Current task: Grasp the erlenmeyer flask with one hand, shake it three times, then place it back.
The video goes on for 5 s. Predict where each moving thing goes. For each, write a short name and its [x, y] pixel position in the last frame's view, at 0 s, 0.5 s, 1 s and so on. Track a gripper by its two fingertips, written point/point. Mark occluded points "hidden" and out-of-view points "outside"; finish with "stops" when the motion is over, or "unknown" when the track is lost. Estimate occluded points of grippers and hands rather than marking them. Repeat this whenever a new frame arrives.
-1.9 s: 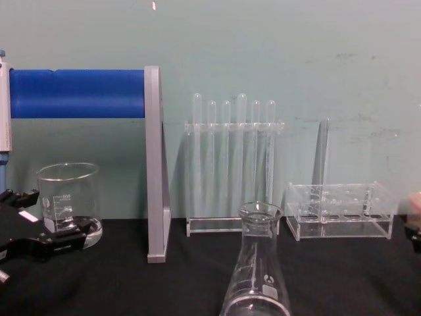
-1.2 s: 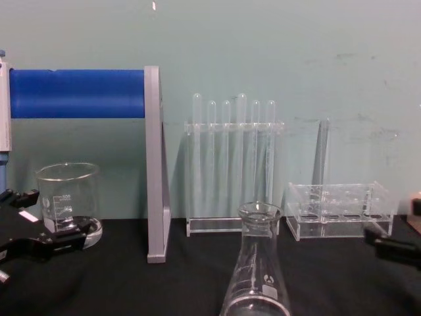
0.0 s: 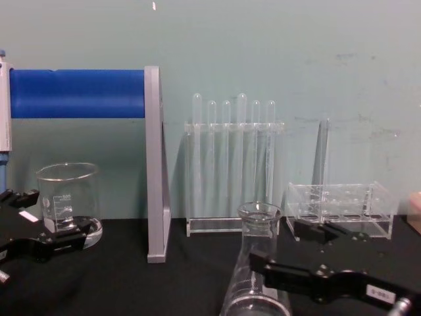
glass erlenmeyer flask: [256, 279] [256, 279] [256, 279] [257, 279] [258, 278] [263, 258] [268, 222] [259, 211] [235, 222] [210, 232] [187, 244]
robot's right gripper: [253, 255]/[296, 224] [230, 247]/[274, 218] [222, 238]/[265, 210] [224, 237]/[264, 211] [234, 231]/[255, 217] [237, 211]/[257, 199] [245, 163]/[266, 152] [245, 155]/[267, 144] [245, 154]/[267, 144] [213, 166]/[236, 155] [126, 195]/[154, 178]

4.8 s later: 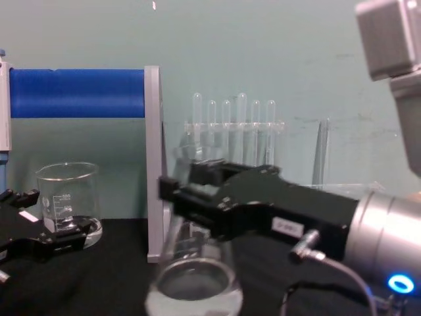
glass erlenmeyer flask: [195, 238] [174, 252] [178, 253] [276, 202] [313, 192] [330, 185] [259, 202] [192, 228] [195, 229] [261, 203] [328, 181]
robot's right gripper: [161, 182]/[186, 167] [87, 213]/[118, 192] [138, 196]/[164, 180] [249, 153]/[271, 142] [318, 135]/[340, 127] [316, 136]/[338, 129] [232, 149]/[254, 140] [155, 170]/[181, 158] [152, 174]/[178, 162] [236, 151]/[259, 142] [315, 130]/[338, 124]

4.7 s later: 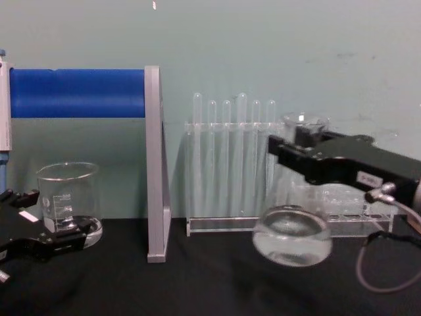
glass erlenmeyer flask: [294, 190] [351, 175] [342, 177] [277, 203] [213, 229] [208, 229] [243, 213] [281, 198] [319, 183] [302, 186] [269, 199]
robot's right gripper: [273, 140]/[295, 132] [335, 127]/[357, 121] [325, 129]/[348, 123] [252, 142]/[274, 135] [173, 171]/[198, 159] [142, 189]/[169, 174] [218, 158]/[241, 148] [301, 131]/[323, 124] [331, 126]/[354, 120] [276, 138]/[298, 131] [246, 144]/[269, 137]

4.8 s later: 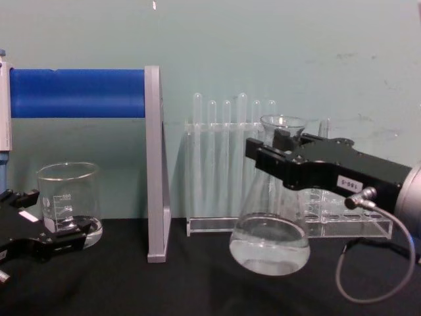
glass erlenmeyer flask: [271, 196] [267, 205] [261, 228] [256, 251] [253, 264] [253, 271] [252, 274] [252, 276] stops
robot's right gripper: [251, 143]/[274, 135] [244, 147]/[267, 139] [238, 176]/[259, 167] [230, 201]/[252, 190] [228, 217]/[249, 205] [228, 224]/[249, 213] [229, 228]/[250, 217] [226, 228]/[252, 215] [217, 235]/[262, 210] [223, 239]/[268, 214] [254, 261]/[297, 231]

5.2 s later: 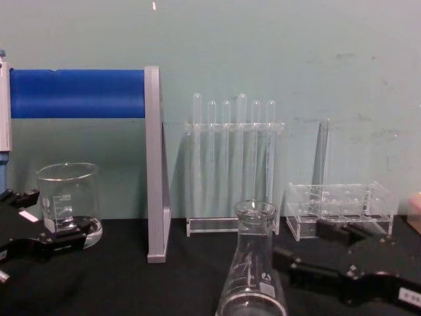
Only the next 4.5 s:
robot's right gripper: [275, 253]/[318, 224] [324, 191]/[375, 175] [318, 204]/[371, 189] [316, 232]/[367, 216] stops

